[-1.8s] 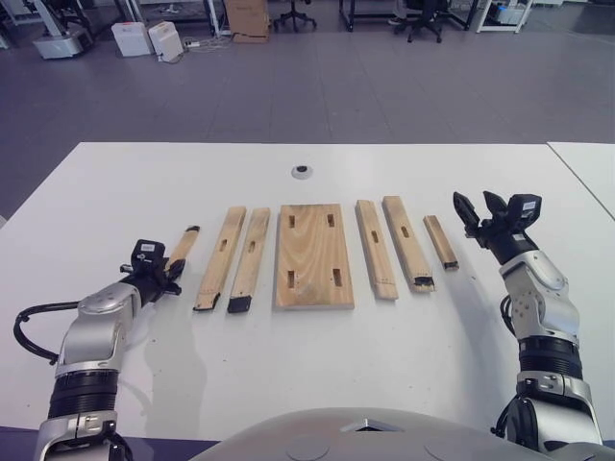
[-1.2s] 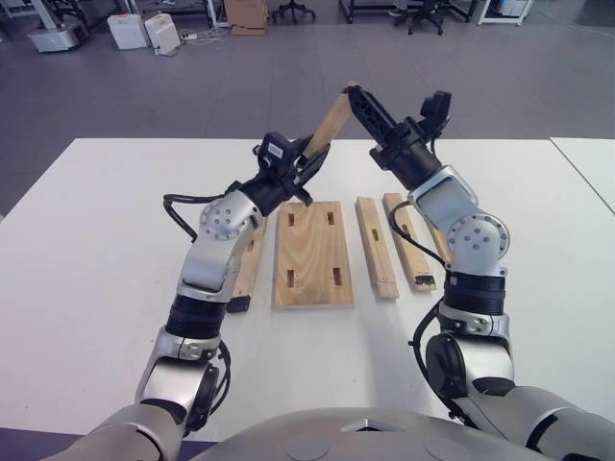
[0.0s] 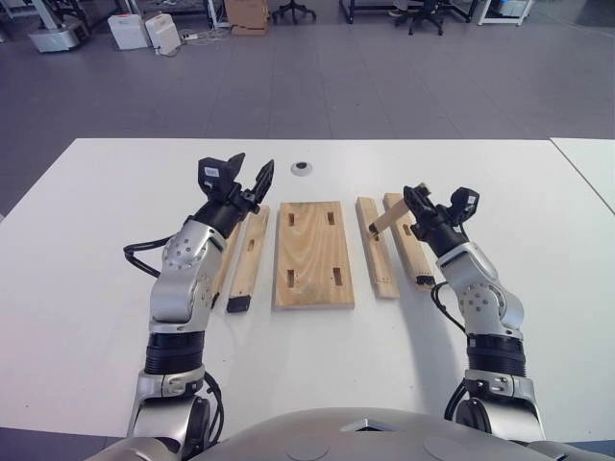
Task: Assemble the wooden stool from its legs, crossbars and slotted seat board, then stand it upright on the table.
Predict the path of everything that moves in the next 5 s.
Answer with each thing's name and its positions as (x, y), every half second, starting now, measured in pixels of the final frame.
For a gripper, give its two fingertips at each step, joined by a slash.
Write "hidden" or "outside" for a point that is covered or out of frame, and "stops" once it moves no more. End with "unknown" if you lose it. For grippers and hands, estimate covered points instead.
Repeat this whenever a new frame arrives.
short wooden crossbar: (398, 209) (399, 211) (400, 212) (398, 210) (387, 194) (375, 179) (339, 197) (303, 215) (274, 230) (276, 231) (321, 243)
slotted wooden leg: (378, 248) (383, 247) (389, 247) (389, 243) (366, 225) (342, 206) (302, 218) (262, 229) (230, 238) (229, 236) (270, 228)
left gripper: (244, 153)/(273, 159) (244, 153)/(273, 160) (245, 153)/(273, 160) (251, 154)/(277, 159) (281, 154)/(300, 155) (311, 154)/(323, 150) (275, 172)/(287, 168) (239, 191)/(251, 186) (211, 205)/(223, 200) (213, 203)/(226, 198) (258, 195)/(283, 194)
right gripper: (405, 187)/(419, 186) (397, 203)/(414, 199) (389, 218)/(409, 211) (380, 230)/(402, 220) (363, 228)/(384, 213) (346, 227)/(366, 206) (348, 249)/(365, 226) (351, 271)/(365, 246) (351, 289)/(363, 262) (344, 286)/(357, 260) (379, 224)/(401, 199)

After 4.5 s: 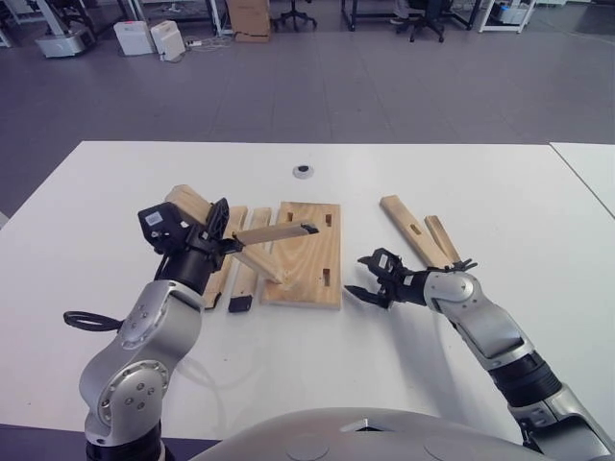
slotted wooden seat board: (305, 255) (319, 255) (333, 257) (332, 257) (332, 257) (341, 257) (341, 257) (342, 258) (354, 255) (368, 247) (364, 246)
short wooden crossbar: (276, 231) (321, 243) (343, 248) (339, 249) (339, 249) (357, 255) (355, 255) (357, 256) (379, 249) (400, 236) (392, 238)
slotted wooden leg: (229, 236) (270, 228) (287, 237) (284, 240) (284, 240) (300, 250) (299, 250) (300, 250) (326, 248) (352, 238) (348, 238)
slotted wooden leg with black tip: (250, 258) (250, 258) (250, 258) (250, 258) (251, 257) (330, 101) (387, 181) (436, 245) (452, 234) (453, 223) (442, 222)
left gripper: (213, 203)/(226, 198) (258, 195)/(283, 194) (279, 150)/(312, 149) (241, 240)/(275, 244) (234, 268)/(257, 270) (299, 134)/(324, 145) (272, 126)/(307, 145) (251, 120)/(294, 144) (269, 117)/(313, 140) (323, 126)/(369, 153) (346, 138)/(391, 166)
right gripper: (344, 286)/(357, 260) (379, 224)/(401, 199) (405, 207)/(430, 183) (436, 199)/(466, 181) (425, 208)/(453, 190) (365, 29)/(382, 29) (416, 125)/(432, 126) (458, 200)/(472, 202) (463, 188)/(481, 190) (440, 194)/(463, 192) (413, 211)/(440, 201)

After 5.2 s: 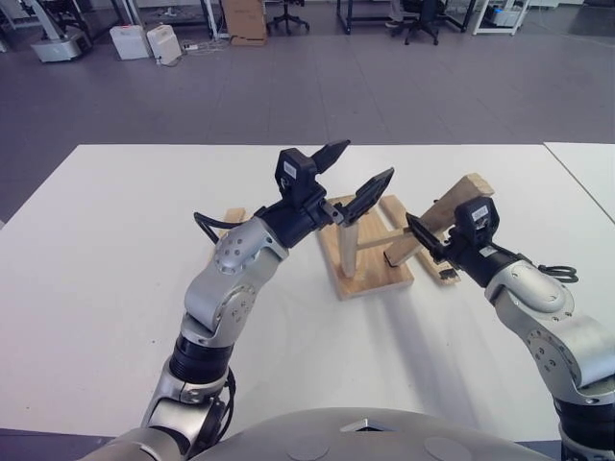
slotted wooden seat board: (363, 245) (367, 250) (370, 251) (363, 254) (351, 277) (332, 279) (329, 271) (332, 269) (333, 265) stops
short wooden crossbar: (390, 238) (394, 241) (395, 244) (382, 253) (344, 277) (294, 245) (280, 215) (293, 207) (310, 193) (327, 180) (327, 180)
slotted wooden leg: (348, 237) (347, 238) (347, 239) (330, 243) (294, 251) (283, 209) (293, 179) (312, 177) (340, 174) (367, 170) (367, 170)
slotted wooden leg with black tip: (438, 221) (445, 228) (450, 233) (441, 246) (402, 291) (300, 269) (253, 237) (264, 224) (276, 200) (287, 176) (287, 176)
short wooden crossbar: (443, 240) (443, 240) (443, 240) (443, 240) (443, 240) (443, 240) (443, 240) (443, 240) (442, 240) (441, 239) (404, 183)
left gripper: (350, 140)/(394, 168) (360, 47)/(426, 82) (347, 86)/(400, 118) (270, 91)/(315, 110) (247, 207)/(275, 235) (252, 240)/(269, 268) (251, 236)/(268, 269) (255, 240)/(274, 276) (261, 219)/(286, 251) (268, 198)/(298, 225) (298, 142)/(322, 156)
right gripper: (406, 213)/(435, 201) (452, 151)/(479, 135) (479, 85)/(504, 72) (422, 188)/(441, 176) (395, 227)/(411, 211) (391, 264)/(398, 239) (379, 253)/(387, 231) (384, 232)/(398, 215) (405, 235)/(423, 224) (427, 238)/(448, 232) (393, 192)/(415, 180)

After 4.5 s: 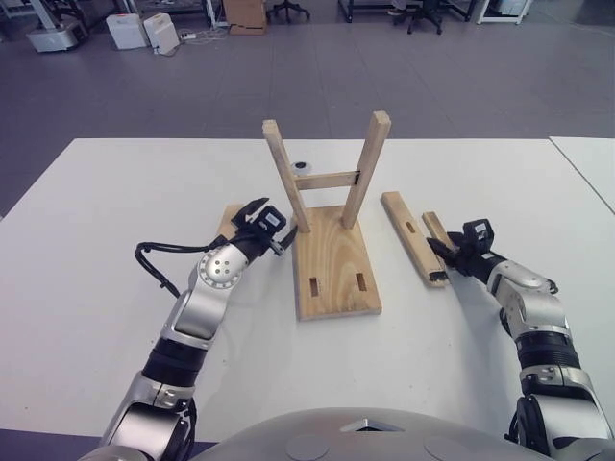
slotted wooden leg with black edge: (220, 256) hidden hidden hidden (220, 256) (220, 256) (211, 258) (215, 262) (215, 262) (268, 195) (320, 128)
short wooden crossbar: (441, 239) (404, 183) (366, 128) (295, 125) (172, 202) (198, 220) (196, 223) (208, 228) (213, 230) (250, 169) (287, 107)
left gripper: (268, 198)/(298, 225) (298, 142)/(322, 156) (328, 86)/(347, 87) (293, 89)/(307, 84) (161, 182)/(172, 178) (187, 203)/(197, 199) (188, 206)/(202, 205) (201, 215)/(219, 213) (195, 272)/(224, 276) (236, 215)/(265, 225) (277, 157)/(307, 174)
right gripper: (427, 238)/(448, 232) (393, 192)/(415, 180) (360, 145)/(381, 128) (367, 133)/(389, 115) (434, 174)/(459, 162) (424, 205)/(446, 193) (425, 204)/(447, 193) (430, 204)/(452, 191) (421, 208)/(442, 196) (398, 129)/(419, 121) (374, 50)/(396, 45)

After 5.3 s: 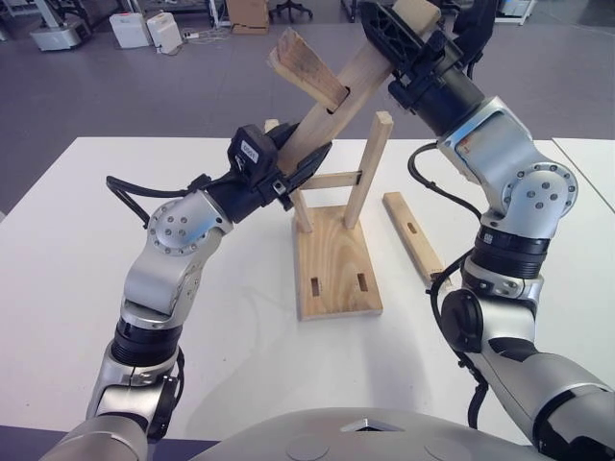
slotted wooden seat board: (334, 261) (334, 261) (334, 261) (350, 253) (359, 248) (357, 247) (357, 247) (357, 247) (357, 247) (357, 247) (351, 246)
short wooden crossbar: (327, 180) (327, 180) (327, 180) (338, 175) (344, 171) stops
slotted wooden leg: (367, 170) (367, 170) (367, 170) (374, 163) (379, 157) stops
slotted wooden leg with black tip: (287, 176) (287, 176) (287, 176) (301, 173) (308, 171) (307, 169) stops
slotted wooden leg with black edge: (352, 88) (429, 225) (435, 246) (433, 230) (432, 219) (430, 218) (430, 218) (430, 218) (430, 218) (430, 218) (420, 221)
slotted wooden leg with black band: (416, 239) (416, 239) (416, 239) (416, 239) (416, 239) (415, 239) (453, 145) (484, 5) (417, 5) (312, 59) (258, 184)
short wooden crossbar: (308, 70) (399, 209) (400, 235) (388, 234) (380, 233) (379, 232) (379, 232) (379, 232) (379, 232) (379, 232) (366, 232)
left gripper: (302, 123)/(332, 143) (311, 207)/(336, 242) (294, 207)/(324, 242) (285, 189)/(318, 219) (278, 177)/(314, 203) (277, 173)/(313, 198) (284, 103)/(329, 118) (297, 0)/(350, 0) (307, 0)/(342, 0) (269, 32)/(289, 30) (234, 146)/(248, 141)
right gripper: (360, 3)/(382, 0) (449, 179)/(464, 182) (452, 202)/(466, 206) (433, 190)/(450, 191) (441, 183)/(464, 178) (446, 212)/(472, 203) (443, 166)/(474, 152) (471, 34)/(513, 8) (418, 46)/(454, 6) (430, 68)/(465, 32) (425, 197)/(447, 175)

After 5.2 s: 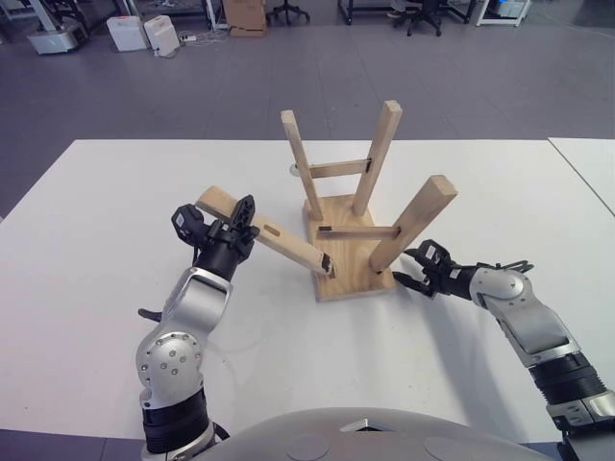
slotted wooden seat board: (346, 246) (329, 240) (327, 240) (332, 240) (338, 240) (346, 242) (352, 242) (372, 222) (371, 219) (368, 225) (355, 253)
short wooden crossbar: (339, 168) (334, 164) (333, 164) (337, 164) (341, 164) (347, 166) (356, 167) (373, 148) (373, 145) (376, 153) (394, 195)
slotted wooden leg: (377, 158) (372, 158) (371, 159) (375, 158) (379, 157) (384, 158) (392, 160) (409, 142) (409, 139) (412, 151) (427, 207)
slotted wooden leg with black tip: (302, 164) (298, 156) (297, 156) (300, 156) (303, 157) (309, 160) (319, 160) (337, 142) (337, 139) (343, 144) (371, 168)
slotted wooden leg with black edge: (412, 224) (376, 224) (373, 226) (384, 224) (394, 223) (411, 224) (421, 223) (437, 202) (436, 199) (422, 206) (348, 244)
slotted wooden leg with black band: (266, 232) (257, 217) (270, 213) (281, 216) (292, 219) (306, 223) (314, 220) (341, 198) (340, 195) (334, 195) (306, 196)
short wooden crossbar: (358, 232) (324, 224) (320, 225) (331, 227) (342, 229) (356, 232) (364, 233) (387, 209) (385, 206) (376, 208) (326, 222)
left gripper: (240, 200)/(252, 195) (237, 188)/(255, 181) (252, 183)/(276, 179) (261, 187)/(292, 187) (271, 191)/(308, 195) (295, 158)/(325, 173) (313, 125)/(338, 142) (320, 127)/(345, 143) (333, 92)/(353, 100) (226, 85)/(244, 82) (247, 185)/(267, 191)
right gripper: (392, 274)/(404, 252) (350, 279)/(364, 255) (345, 279)/(361, 256) (371, 265)/(388, 242) (396, 251)/(415, 228) (425, 206)/(447, 187) (397, 148)/(419, 134) (405, 132)/(426, 119) (430, 123)/(451, 115) (427, 161)/(446, 154) (420, 229)/(436, 214)

